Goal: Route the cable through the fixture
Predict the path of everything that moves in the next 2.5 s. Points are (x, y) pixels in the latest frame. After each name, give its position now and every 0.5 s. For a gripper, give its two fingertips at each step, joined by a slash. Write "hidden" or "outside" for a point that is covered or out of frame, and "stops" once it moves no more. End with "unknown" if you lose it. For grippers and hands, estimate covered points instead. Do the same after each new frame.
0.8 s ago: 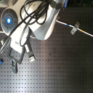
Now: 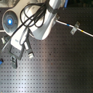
white cable with colored bands: (46, 25) (45, 25) (45, 24) stops
robot's right gripper: (28, 33)/(28, 32) (28, 29)/(28, 28) (28, 26)/(29, 25) (28, 26)/(28, 25) (26, 24)/(26, 23) (26, 21)/(27, 21)

